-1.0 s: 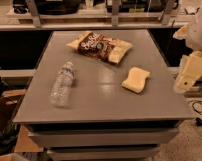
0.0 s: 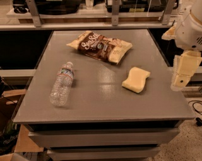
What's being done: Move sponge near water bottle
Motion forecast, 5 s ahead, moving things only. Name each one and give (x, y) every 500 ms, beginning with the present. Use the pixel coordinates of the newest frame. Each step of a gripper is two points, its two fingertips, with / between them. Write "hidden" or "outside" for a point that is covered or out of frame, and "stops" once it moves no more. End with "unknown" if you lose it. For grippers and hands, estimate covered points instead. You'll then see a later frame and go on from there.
yellow sponge: (136, 80) (136, 80) (136, 80) (136, 80) (136, 80) (137, 80) (138, 82) (138, 81) (134, 75) (130, 74) (118, 73)
robot gripper: (162, 38)/(175, 90) (149, 44)/(175, 90) (134, 53)/(171, 92) (127, 61)/(167, 97) (125, 67)/(164, 100) (125, 71)/(160, 99) (129, 75)/(155, 95) (131, 75)/(150, 90) (128, 69)/(146, 82) (124, 68)/(141, 81) (110, 68)/(129, 78)

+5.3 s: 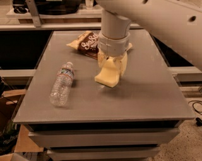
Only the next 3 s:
yellow sponge: (109, 72) (98, 73) (92, 75) (87, 76) (84, 75) (85, 73) (84, 71)
robot gripper: (101, 67)/(121, 76) (89, 69)/(110, 75) (80, 71)/(103, 76) (76, 72)/(99, 76) (74, 73)/(96, 76) (74, 71)/(96, 74) (72, 69)/(96, 72)

